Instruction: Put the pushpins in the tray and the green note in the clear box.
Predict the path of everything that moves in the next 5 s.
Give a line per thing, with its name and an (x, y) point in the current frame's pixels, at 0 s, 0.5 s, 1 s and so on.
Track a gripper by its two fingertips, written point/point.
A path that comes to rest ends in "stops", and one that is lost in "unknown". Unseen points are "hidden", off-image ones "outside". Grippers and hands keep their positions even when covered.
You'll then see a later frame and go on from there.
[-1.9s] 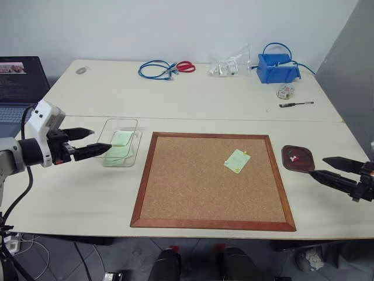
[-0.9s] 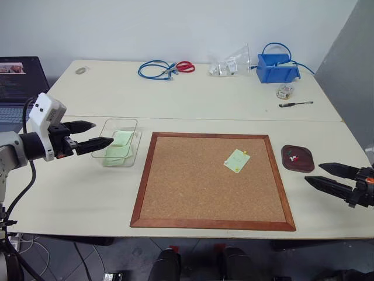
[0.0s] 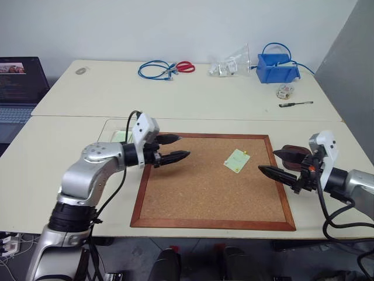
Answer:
yellow pushpin: (245, 153) (245, 153) (245, 153) (242, 152) (240, 152) (240, 149) (250, 139) (278, 146) (289, 150) (287, 149) (286, 148)
yellow pushpin: (237, 170) (237, 170) (237, 170) (234, 170) (232, 170) (231, 170) (231, 171) (231, 172) (231, 172) hidden (230, 174)
clear pushpin: (226, 162) (226, 162) (226, 163) (223, 163) (221, 163) (220, 163) (220, 164) (219, 165) stops
green note: (237, 161) (237, 161) (237, 161) (233, 161) (232, 161) (231, 161) (231, 162) stops
wood-framed cork board: (212, 180) (212, 180) (212, 181) (209, 181) (208, 181) (207, 182) (206, 183) (205, 184) stops
left gripper: (182, 138)/(191, 153) (198, 152)/(200, 157) (209, 167)/(211, 170) (209, 171)/(210, 174) (207, 171)/(209, 174) (207, 171)/(208, 174) (206, 172)/(207, 175) (205, 173)/(206, 176) stops
right gripper: (272, 152)/(258, 167) (264, 147)/(248, 163) (258, 142)/(242, 156) (251, 148)/(239, 156) (241, 152)/(236, 156) (240, 149)/(238, 151) (251, 137)/(249, 140) (278, 145)/(277, 147) (280, 150)/(275, 157) (249, 154)/(241, 165) (232, 162)/(224, 175)

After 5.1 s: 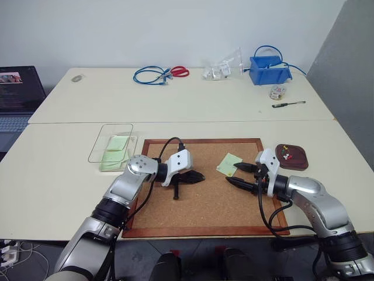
yellow pushpin: (230, 174) (229, 173) (230, 170) (237, 155) (264, 142) (290, 150) hidden hidden hidden hidden hidden
right gripper: (233, 164)/(225, 177) (231, 169)/(225, 178) (229, 169)/(226, 172) (236, 154)/(234, 157) (263, 141)/(261, 144) (291, 150)/(289, 153) (292, 151)/(288, 154) (293, 149)/(286, 152) (299, 151)/(290, 154) (289, 154)/(278, 160) (254, 157)/(244, 170)

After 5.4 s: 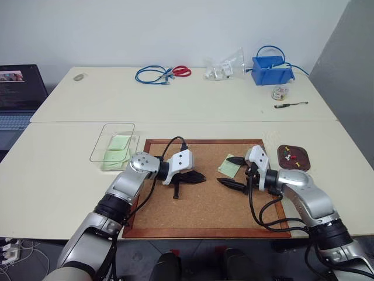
clear pushpin: (220, 168) (220, 168) (219, 167) (221, 160) (225, 148) (228, 138) (223, 139) (219, 141) (218, 142) (219, 138) (249, 138)
green note: (230, 166) (230, 166) (230, 166) (231, 163) (236, 153) (241, 145) (235, 145) (231, 148) (229, 149) (228, 149) (228, 144)
left gripper: (205, 177)/(206, 180) (205, 177)/(206, 180) (205, 177)/(206, 180) (205, 177)/(206, 180) (206, 162)/(208, 173) (206, 140)/(209, 161) (223, 133)/(219, 161) (229, 136)/(223, 160) (227, 142)/(224, 155) (226, 148)/(225, 152) (227, 143)/(227, 146)
right gripper: (226, 159)/(216, 179) (221, 160)/(214, 174) (218, 166)/(216, 169) (220, 159)/(218, 161) (224, 147)/(222, 149) (228, 136)/(226, 139) (222, 137)/(221, 140) (219, 139)/(217, 142) (217, 140)/(216, 143) (219, 136)/(217, 139) (249, 136)/(247, 139)

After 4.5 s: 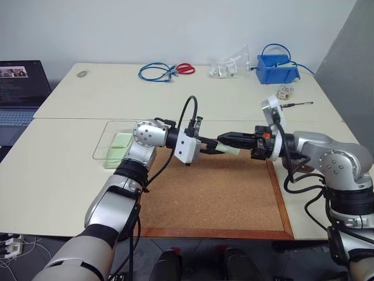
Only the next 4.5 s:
clear pushpin: (219, 138) (249, 138) (278, 145) (291, 153) (293, 153) hidden (293, 154) hidden hidden hidden
green note: (228, 149) (228, 144) (238, 143) (246, 149) (240, 151) (236, 143) (209, 132) (172, 136) (135, 141) (119, 143)
left gripper: (226, 148)/(225, 152) (227, 143)/(227, 146) (236, 145)/(236, 148) (243, 154)/(244, 156) (238, 156)/(239, 158) (234, 148)/(234, 150) (206, 138)/(210, 139) (165, 139)/(174, 140) (123, 141)/(139, 142) (103, 140)/(124, 142)
right gripper: (219, 136)/(217, 139) (249, 136)/(247, 139) (278, 143)/(276, 146) (292, 151)/(289, 154) (294, 149)/(288, 153) (293, 145)/(280, 148) (277, 135)/(260, 149) (255, 128)/(241, 146) (232, 121)/(222, 143) (224, 119)/(214, 142)

